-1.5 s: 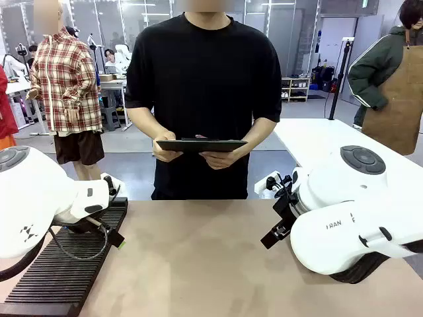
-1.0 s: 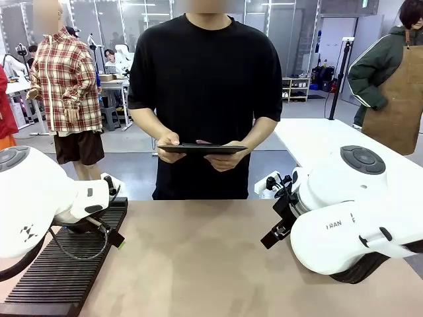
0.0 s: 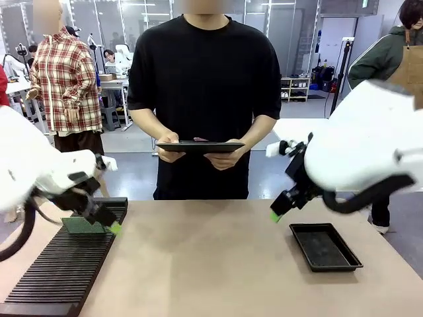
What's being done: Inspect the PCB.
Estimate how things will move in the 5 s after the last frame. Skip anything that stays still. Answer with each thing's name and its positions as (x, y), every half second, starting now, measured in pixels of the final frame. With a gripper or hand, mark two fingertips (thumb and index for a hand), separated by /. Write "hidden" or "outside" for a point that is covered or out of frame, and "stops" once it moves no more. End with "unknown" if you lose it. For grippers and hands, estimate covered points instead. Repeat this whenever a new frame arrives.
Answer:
clipboard with paper: (200, 147) (198, 147) (196, 147) (197, 148) (200, 149) (201, 148) (204, 147) (209, 148) (205, 148) (209, 148) (205, 149)
purple pen: (201, 139) (199, 140) (197, 140) (199, 141) (202, 142) (204, 142) (207, 141) (212, 142) (209, 142) (213, 142) (210, 143)
hand on the left: (176, 142)/(186, 153) (175, 142)/(184, 153) (174, 142)/(183, 153) (175, 143)/(184, 154) (177, 143)/(186, 154) (177, 143)/(187, 153) (181, 141)/(190, 153) (184, 141)/(192, 153) (183, 141)/(192, 153) (187, 141)/(197, 152) (184, 142)/(193, 153)
hand on the right: (225, 142)/(204, 155) (224, 142)/(203, 155) (222, 142)/(203, 156) (221, 143)/(205, 156) (222, 143)/(206, 155) (223, 143)/(206, 154) (231, 142)/(210, 154) (233, 144)/(213, 154) (234, 144)/(213, 153) (241, 144)/(217, 153) (242, 144)/(214, 153)
robot's left gripper: (118, 229)/(98, 219) (52, 184)/(49, 195) outside outside outside (3, 163)/outside (45, 189)/(35, 165) (51, 197)/(48, 172) (51, 200)/(51, 174) (55, 224)/(65, 197) (59, 236)/(71, 210)
robot's right gripper: (297, 207)/(274, 219) (332, 197)/(320, 189) (401, 214)/(408, 197) outside stops

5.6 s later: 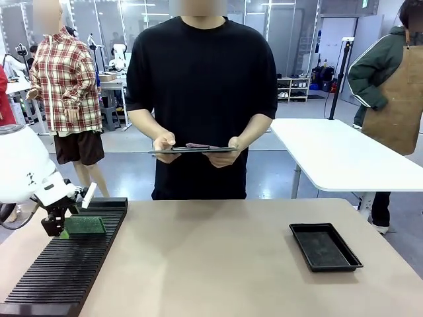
green circuit board: (83, 225) (83, 225) (84, 225) (87, 220) (98, 199) (104, 198) (108, 194) (114, 186) (124, 188) stops
clipboard with paper: (194, 151) (187, 152) (188, 153) (198, 154) (203, 154) (206, 152) (207, 153) (206, 157) (207, 158) (210, 160) (208, 163)
purple pen: (199, 146) (196, 147) (197, 148) (206, 149) (211, 149) (214, 147) (214, 149) (214, 153) (216, 154) (219, 157) (217, 162)
hand on the left: (172, 143)/(181, 155) (167, 144)/(176, 155) (169, 144)/(178, 156) (176, 143)/(184, 157) (180, 144)/(187, 157) (182, 144)/(190, 155) (182, 145)/(188, 157) (182, 147)/(185, 160) (182, 149)/(184, 161) (184, 150)/(184, 164) (182, 153)/(180, 166)
hand on the right: (231, 145)/(203, 153) (227, 147)/(198, 155) (230, 149)/(202, 156) (236, 149)/(210, 157) (239, 150)/(211, 157) (240, 147)/(212, 155) (240, 148)/(215, 158) (240, 151)/(219, 162) (231, 153)/(219, 163) (231, 154)/(222, 167) (231, 157)/(223, 171)
robot's left gripper: (68, 234)/(75, 217) (72, 232)/(76, 222) (73, 229)/(74, 227) (75, 223)/(75, 222) (91, 209)/(91, 208) (99, 210)/(98, 209) (103, 210)/(103, 210) (114, 199)/(114, 199) (126, 199)/(126, 199) stops

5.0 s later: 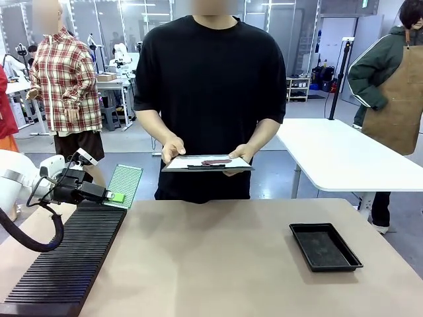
green circuit board: (123, 187) (123, 187) (123, 187) (123, 187) (123, 187) (123, 187) (123, 186) (128, 181) (138, 165) (148, 147) (166, 130)
clipboard with paper: (208, 163) (207, 163) (209, 166) (210, 164) (219, 157) (224, 151) (213, 152) (202, 158) stops
purple pen: (217, 162) (216, 160) (218, 166) (219, 165) (228, 155) (233, 147) (222, 150) (210, 158) stops
hand on the left: (182, 153)/(180, 166) (181, 153)/(178, 166) (147, 165)/(164, 167) (128, 162)/(140, 177) (130, 168)/(139, 177) (132, 173)/(139, 177) (133, 172)/(140, 176) (137, 168)/(143, 173) (147, 153)/(148, 162) (155, 135)/(149, 142) (166, 119)/(161, 126)
hand on the right: (231, 157)/(223, 171) (230, 156)/(222, 170) (231, 157)/(225, 172) (231, 156)/(227, 171) (237, 147)/(231, 164) (239, 140)/(231, 158) (230, 141)/(223, 159) (226, 148)/(224, 162) stops
robot's left gripper: (125, 198)/(125, 198) (125, 198)/(125, 198) (125, 198)/(125, 198) (125, 198)/(125, 198) (125, 198)/(125, 198) (125, 198)/(125, 198) (125, 198)/(125, 198) (116, 193)/(126, 201) stops

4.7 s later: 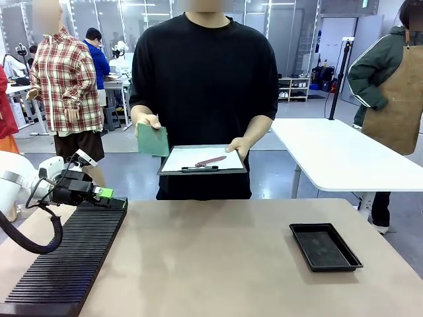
green circuit board: (153, 140) (175, 124) (198, 107) (214, 92) (211, 93) (209, 95) (207, 101) (206, 108) (207, 110) (213, 109) (240, 102)
clipboard with paper: (203, 160) (205, 157) (207, 154) (210, 152) (206, 150) (203, 149) (201, 150) (199, 151) (201, 151) (208, 150) (227, 149)
purple pen: (211, 161) (213, 158) (216, 154) (219, 152) (214, 150) (210, 148) (209, 150) (207, 151) (210, 151) (216, 149) (235, 147)
hand on the left: (158, 127)/(149, 133) (172, 114)/(169, 121) (185, 101)/(189, 109) (195, 90)/(205, 98) (192, 92)/(202, 100) (190, 95)/(200, 101) (189, 100)/(199, 107) (187, 105)/(198, 112) (188, 108)/(201, 115) (197, 105)/(205, 113) (229, 100)/(235, 100)
hand on the right: (227, 150)/(227, 164) (229, 148)/(227, 162) (232, 145)/(227, 161) (234, 143)/(227, 160) (230, 142)/(224, 159) (227, 141)/(221, 157) (226, 141)/(221, 158) (225, 142)/(221, 158) (227, 143)/(222, 160) (232, 141)/(227, 159) (245, 140)/(237, 157)
robot's left gripper: (114, 195)/(125, 203) (114, 194)/(125, 202) (114, 194)/(125, 202) (68, 175)/(83, 186) outside/(9, 204) outside stops

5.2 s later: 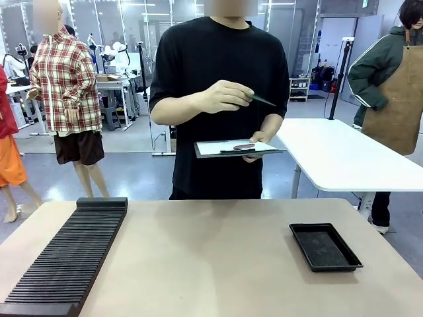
green circuit board: (256, 98) (249, 117) (242, 136) (240, 161) (250, 156) (254, 153) (257, 150) (259, 147) (259, 148) (257, 151) (257, 155)
clipboard with paper: (237, 148) (237, 153) (237, 159) (231, 165) (237, 165) (239, 164) stops
purple pen: (245, 146) (245, 151) (245, 156) (239, 163) (246, 164) stops
hand on the left: (246, 97)/(253, 92) (244, 115)/(248, 115) (242, 133)/(243, 138) (234, 153)/(233, 161) (242, 150)/(244, 158) (247, 147)/(249, 156) (251, 145)/(252, 153) (253, 143)/(255, 151) (253, 143)/(254, 151) (252, 146)/(252, 154) (251, 148)/(250, 159)
hand on the right: (252, 140)/(242, 157) (252, 144)/(242, 161) (252, 148)/(242, 166) (246, 153)/(239, 170) (254, 152)/(246, 169) (256, 151)/(249, 168) stops
robot's right gripper: outside outside outside outside (393, 205)/(399, 180) (332, 176)/(334, 139) (295, 175)/(294, 134) (268, 180)/(269, 141) (256, 175)/(258, 147) (253, 163)/(253, 154) (250, 161)/(250, 159)

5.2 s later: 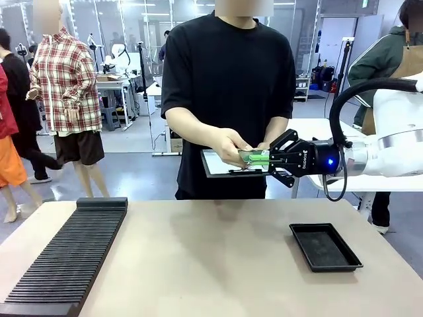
green circuit board: (256, 157) (258, 160) (258, 160) (258, 159) (257, 159) (257, 158) (264, 164) (270, 170) (322, 196) (323, 215) (321, 227)
clipboard with paper: (240, 163) (240, 164) (238, 165) (234, 166) (231, 169) (228, 172) (222, 163) (217, 155) (219, 151) (211, 149) (198, 151)
purple pen: (249, 164) (249, 166) (247, 167) (243, 168) (244, 170) (245, 172) (231, 161) (217, 150) (207, 130) (206, 125) (186, 129)
hand on the left: (251, 149)/(249, 161) (252, 151)/(249, 164) (253, 151)/(249, 164) (253, 151)/(250, 163) (236, 149)/(237, 169) (218, 147)/(224, 175) (216, 148)/(222, 162) (214, 148)/(221, 149) (202, 125)/(206, 128) (202, 118)/(206, 126) (183, 122)/(187, 131)
hand on the right: (257, 149)/(251, 166) (258, 151)/(251, 167) (256, 151)/(249, 167) (254, 151)/(247, 168) (249, 152)/(242, 170) (244, 153)/(237, 171) (241, 149)/(235, 163) (237, 146)/(233, 155) (239, 143)/(233, 152) (230, 141)/(225, 154) (220, 142)/(216, 155)
robot's right gripper: (250, 160)/(250, 159) (251, 162)/(251, 161) (251, 163)/(251, 161) (251, 162)/(251, 161) (251, 162)/(251, 161) (251, 162)/(251, 161) (251, 162)/(251, 161) (267, 178)/(266, 177) (318, 212)/(317, 211) (323, 237)/(322, 236) (318, 243)/(318, 242)

